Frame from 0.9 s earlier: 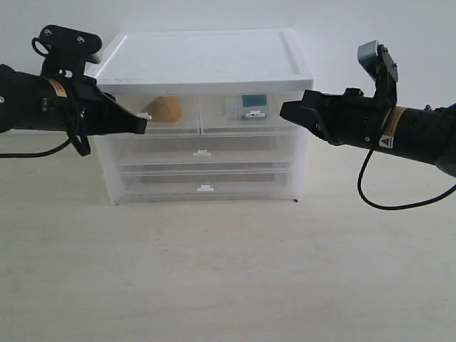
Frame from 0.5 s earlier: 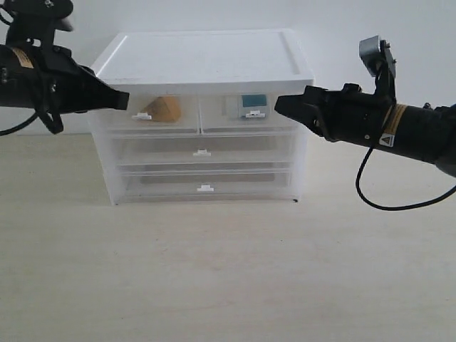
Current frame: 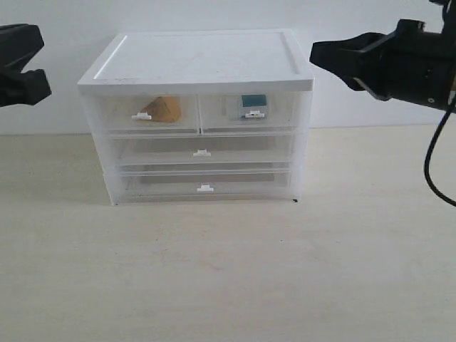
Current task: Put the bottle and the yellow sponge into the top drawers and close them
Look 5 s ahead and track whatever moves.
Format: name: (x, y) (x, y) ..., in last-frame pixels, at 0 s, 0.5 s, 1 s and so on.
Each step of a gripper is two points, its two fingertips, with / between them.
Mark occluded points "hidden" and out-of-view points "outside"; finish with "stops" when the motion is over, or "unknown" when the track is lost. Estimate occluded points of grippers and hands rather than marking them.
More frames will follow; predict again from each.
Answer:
robot's left gripper: (38, 32)/(41, 32) outside outside outside outside outside outside outside outside outside outside
robot's right gripper: (308, 52)/(308, 52) (363, 42)/(363, 42) outside outside outside stops

